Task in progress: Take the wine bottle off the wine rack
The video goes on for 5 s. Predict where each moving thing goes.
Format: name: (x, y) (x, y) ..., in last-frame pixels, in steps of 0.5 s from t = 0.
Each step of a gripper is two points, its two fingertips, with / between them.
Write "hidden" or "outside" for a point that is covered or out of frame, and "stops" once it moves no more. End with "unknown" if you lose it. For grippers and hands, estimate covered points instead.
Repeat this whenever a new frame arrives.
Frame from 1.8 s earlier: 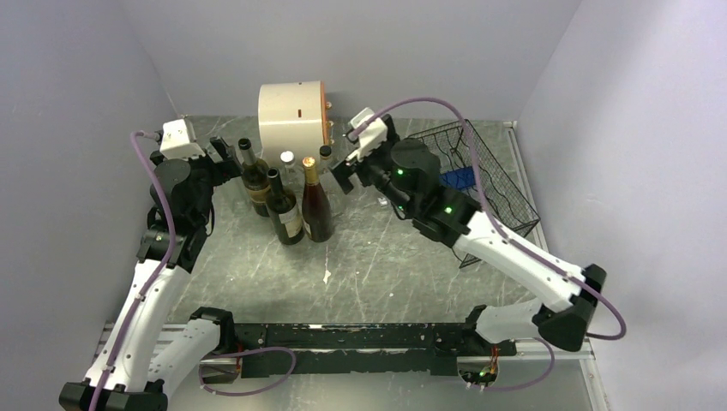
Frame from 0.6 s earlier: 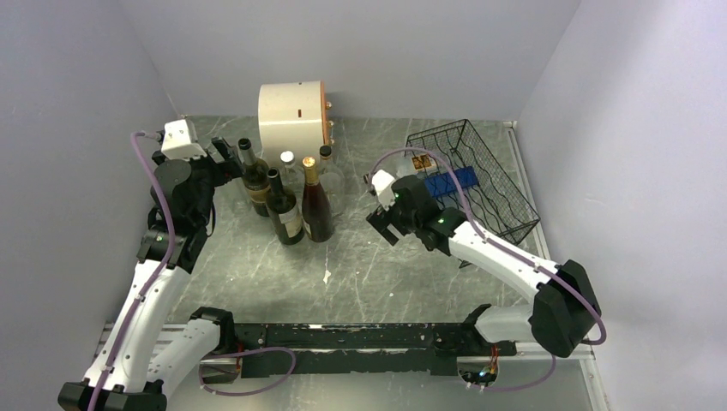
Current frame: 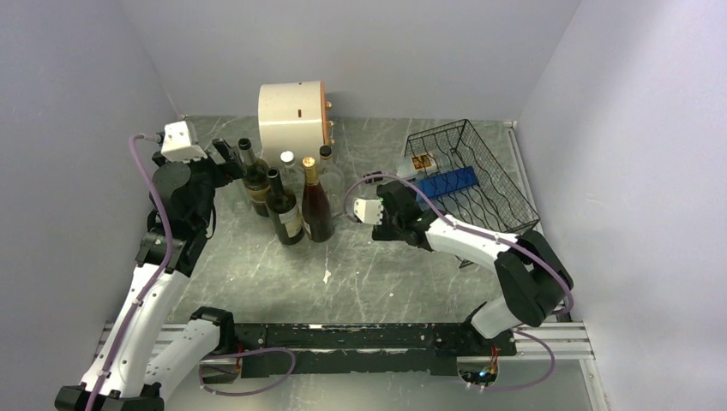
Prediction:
blue square glass bottle: (437, 185) (437, 185) (437, 185) (433, 187) (426, 189) (415, 198) (398, 219) (387, 219) (375, 217) (362, 211) (349, 201)
robot's right gripper: (399, 223)/(402, 192) (403, 213)/(403, 183) (400, 213)/(398, 186) (397, 212)/(394, 188) (387, 217)/(384, 193) (381, 230)/(376, 206) (365, 250)/(358, 226) (357, 259)/(353, 233) (346, 233)/(352, 207) (339, 202)/(351, 181) (333, 183)/(347, 165)

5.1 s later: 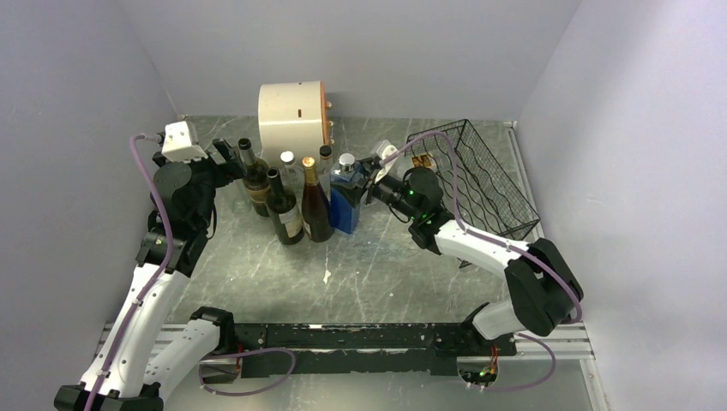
robot's right gripper: (332, 181)/(346, 163) (332, 183)/(345, 166) (332, 184)/(346, 167) (334, 184)/(349, 167) (335, 184)/(358, 159) (354, 188)/(378, 157) (390, 220)/(407, 185) (393, 230)/(409, 199) (393, 218)/(409, 190) (395, 208)/(409, 179) (401, 211)/(406, 181)

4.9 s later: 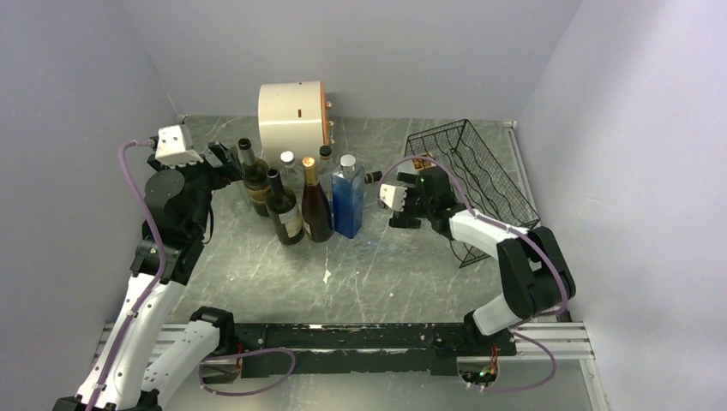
clear bottle with black cap and gold label: (408, 169) (408, 169) (408, 169) (417, 167) (423, 166) (423, 167) (422, 170) (421, 180) (419, 189) (411, 198) (408, 207)
black wire wine rack: (470, 190) (470, 190) (470, 190) (478, 190) (484, 191) stops
robot's right gripper: (401, 213)/(407, 183) (395, 194)/(396, 164) (399, 189)/(399, 160) (413, 187)/(417, 157) (415, 189)/(418, 160) (411, 184)/(410, 156) (413, 182)/(411, 157) (413, 185)/(411, 162) (414, 192)/(412, 170) (403, 201)/(402, 179) (397, 209)/(399, 186)

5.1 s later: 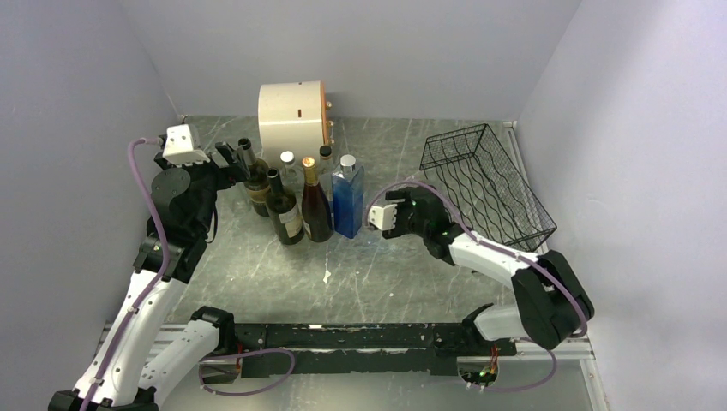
clear bottle with black cap and gold label: (408, 209) (410, 215) (426, 205) (407, 186) (383, 171) (375, 167) stops
robot's left gripper: (203, 153)/(240, 147) (204, 153)/(241, 147) (205, 154)/(242, 147) (206, 154)/(242, 148) (206, 154)/(242, 148) (206, 154)/(242, 148) (206, 154)/(242, 148) (206, 154)/(242, 148) (202, 154)/(239, 147) (174, 116)/(216, 110) (152, 114)/(197, 112)
robot's right gripper: (396, 213)/(398, 190) (389, 216)/(398, 193) (397, 195)/(416, 179) (378, 165)/(397, 155) (357, 163)/(373, 151) (354, 166)/(371, 153) (352, 160)/(374, 144) (359, 134)/(385, 115) (394, 115)/(431, 95) (440, 145)/(481, 121) (482, 131)/(517, 129)

